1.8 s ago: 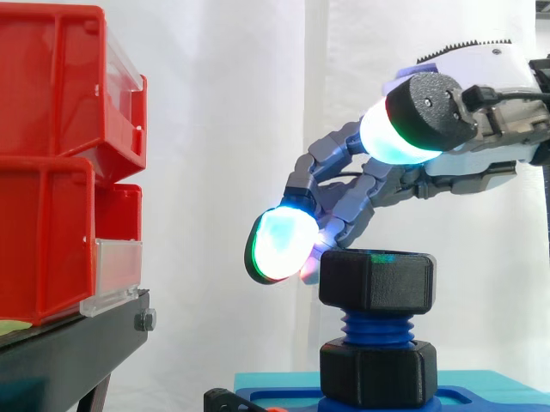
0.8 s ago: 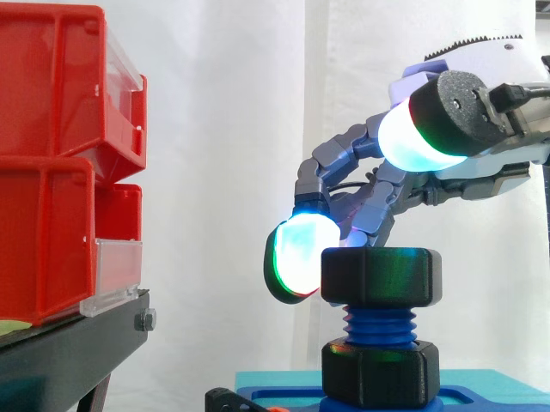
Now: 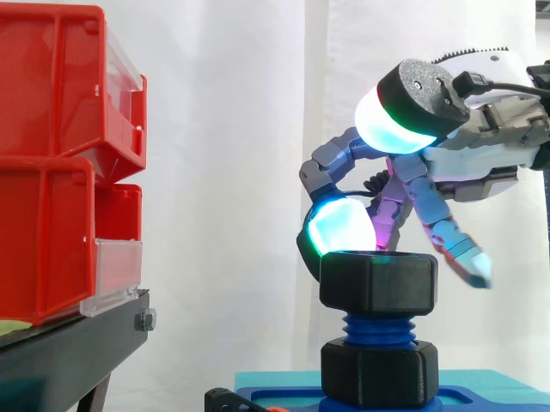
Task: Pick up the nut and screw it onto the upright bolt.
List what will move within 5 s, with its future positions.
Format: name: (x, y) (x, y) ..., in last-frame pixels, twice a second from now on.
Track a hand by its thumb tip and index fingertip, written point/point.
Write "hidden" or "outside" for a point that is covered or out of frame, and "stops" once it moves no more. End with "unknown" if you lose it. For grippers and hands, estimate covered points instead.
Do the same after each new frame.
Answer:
five-fingered robot hand: (381, 119)/(348, 266) (375, 95)/(376, 227) (378, 41)/(303, 221) (387, 50)/(276, 237) (384, 51)/(253, 231) (391, 73)/(260, 255) (398, 100)/(268, 275) (403, 123)/(274, 283) (406, 132)/(282, 289) (408, 137)/(291, 295) (409, 141)/(315, 298)

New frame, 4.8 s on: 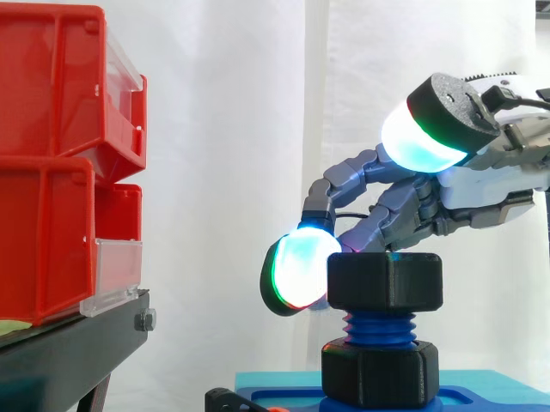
five-fingered robot hand: (410, 140)/(297, 298) (407, 142)/(342, 298) (405, 150)/(371, 294) (388, 104)/(278, 243) (402, 90)/(245, 220) (430, 114)/(253, 242) (430, 106)/(253, 240) (433, 105)/(269, 249) (433, 116)/(266, 255) (430, 114)/(262, 251) (432, 115)/(261, 256)

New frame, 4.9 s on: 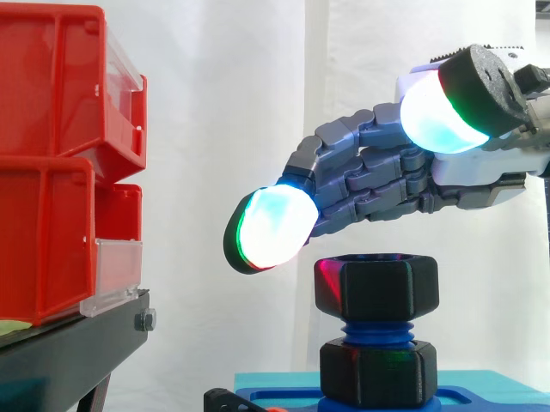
five-fingered robot hand: (431, 115)/(260, 255) (433, 116)/(263, 260) (430, 108)/(268, 268) (427, 123)/(278, 282) (421, 120)/(284, 282) (409, 140)/(332, 285) (401, 125)/(348, 263) (393, 111)/(365, 240) (386, 97)/(342, 227) (388, 96)/(279, 229) (396, 104)/(268, 240)

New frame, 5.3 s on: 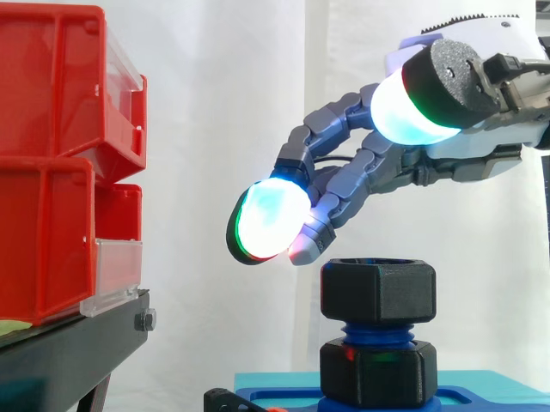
five-fingered robot hand: (401, 108)/(261, 247) (399, 92)/(253, 237) (397, 76)/(244, 227) (402, 91)/(241, 233) (414, 128)/(252, 263) (421, 150)/(265, 286) (415, 157)/(303, 285) (403, 162)/(358, 276) (399, 178)/(383, 283) (386, 142)/(279, 238) (392, 138)/(256, 239)

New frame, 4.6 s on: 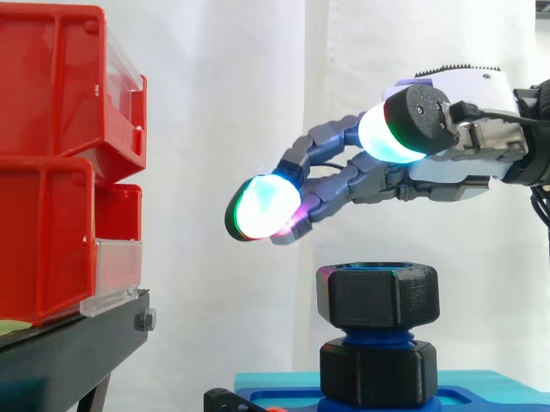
five-fingered robot hand: (382, 135)/(255, 227) (394, 138)/(256, 242) (406, 142)/(258, 256) (417, 146)/(261, 270) (422, 151)/(271, 278) (423, 158)/(281, 285) (423, 176)/(289, 295) (415, 183)/(319, 300) (408, 166)/(302, 281) (401, 148)/(284, 262) (402, 132)/(264, 246)

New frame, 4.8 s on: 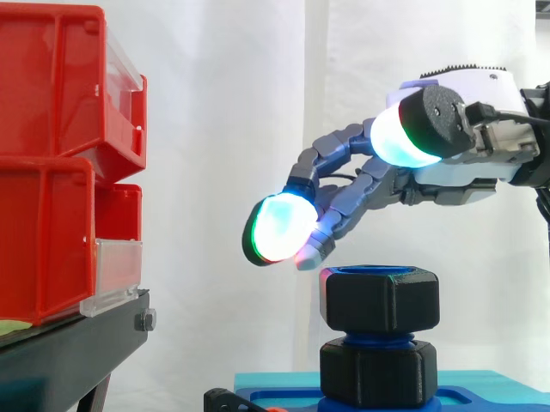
five-fingered robot hand: (396, 137)/(273, 251) (410, 125)/(250, 239) (426, 136)/(245, 253) (432, 157)/(249, 270) (433, 175)/(257, 287) (442, 204)/(276, 314) (432, 202)/(297, 313) (422, 199)/(337, 314) (413, 193)/(364, 314) (407, 172)/(303, 285) (406, 152)/(257, 252)

